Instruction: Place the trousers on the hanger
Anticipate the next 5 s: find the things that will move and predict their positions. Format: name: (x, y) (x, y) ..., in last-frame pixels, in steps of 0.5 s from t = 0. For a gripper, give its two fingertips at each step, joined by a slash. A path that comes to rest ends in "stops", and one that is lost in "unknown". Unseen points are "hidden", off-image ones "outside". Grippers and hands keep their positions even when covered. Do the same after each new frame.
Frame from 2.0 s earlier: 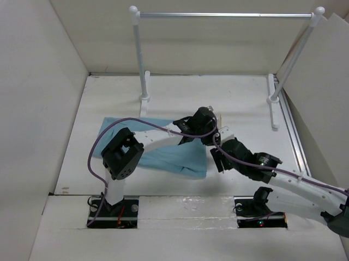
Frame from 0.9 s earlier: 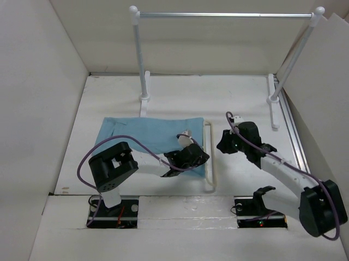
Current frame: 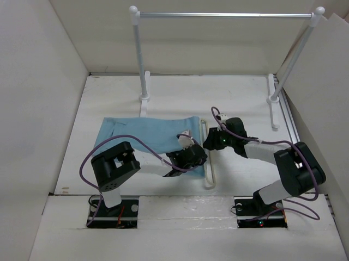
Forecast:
light blue trousers: (154, 145) (154, 145) (155, 145) (161, 145) (166, 145) (168, 145) (183, 143) (179, 143) (178, 144) (181, 145) (188, 148)
cream clothes hanger: (206, 154) (205, 153) (203, 151) (202, 149) (202, 148) (202, 147) (207, 145) (203, 147) (203, 146) (201, 147) (193, 147)
robot's left gripper: (205, 155)/(206, 155) (204, 154)/(205, 154) (202, 153)/(203, 152) (202, 151)/(203, 151) (201, 150)/(202, 149) (200, 150)/(202, 149) (206, 147)/(207, 147) (201, 149)/(202, 149) (202, 149)/(204, 148) (202, 149)/(203, 149) (188, 148)/(189, 148)
robot's right gripper: (202, 146)/(207, 145) (200, 148)/(204, 148) (206, 146)/(206, 146) (226, 142)/(226, 142) (222, 146)/(232, 147) (217, 142)/(217, 142) (237, 145)/(237, 145) (232, 148)/(242, 151) (226, 164)/(232, 165) (237, 158)/(237, 158) (245, 158)/(245, 158)

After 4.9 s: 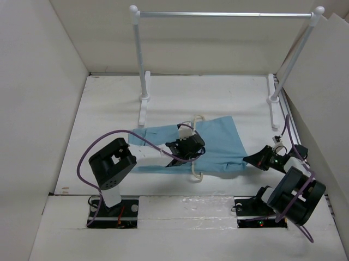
light blue trousers: (188, 148) (189, 148) (189, 149) (190, 153) (189, 154) (193, 135) (187, 133) (190, 139) (190, 133) (210, 112) (243, 85)
cream clothes hanger: (195, 147) (188, 145) (183, 145) (185, 149) (188, 147) (194, 117) (192, 111) (189, 117) (196, 113) (220, 91) (250, 58)
robot's left gripper: (192, 149)/(194, 149) (182, 146)/(183, 145) (178, 147)/(180, 146) (184, 154)/(185, 154) (187, 147)/(189, 147) (196, 114)/(198, 114) (192, 105)/(194, 104) (192, 113)/(194, 113) (193, 105)/(200, 105) (171, 63)/(190, 57) (177, 107)/(195, 106)
robot's right gripper: (245, 158)/(245, 158) (246, 160)/(246, 160) (247, 161)/(247, 161) (247, 159)/(247, 159) (237, 148)/(246, 151) (206, 132)/(215, 125) (188, 128)/(195, 123) (179, 131)/(183, 129) (184, 128)/(186, 128) (202, 109)/(204, 111) (241, 57)/(242, 59)

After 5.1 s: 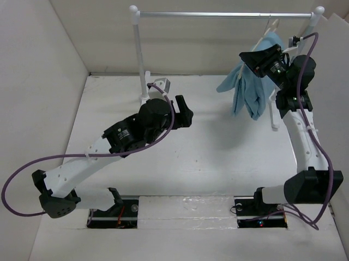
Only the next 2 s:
light blue trousers: (252, 77) (245, 66) (257, 66) (269, 68) (268, 64)
cream clothes hanger: (258, 48) (257, 39) (269, 41) (280, 44) (278, 46)
robot's left gripper: (174, 114)/(192, 113) (170, 119)/(187, 117) (172, 123)/(189, 121) (172, 124)/(192, 122) (175, 103)/(198, 100)
robot's right gripper: (241, 53)/(243, 56) (243, 46)/(244, 48) (256, 44)/(256, 47) (266, 46)/(269, 52) (290, 39)/(303, 44)

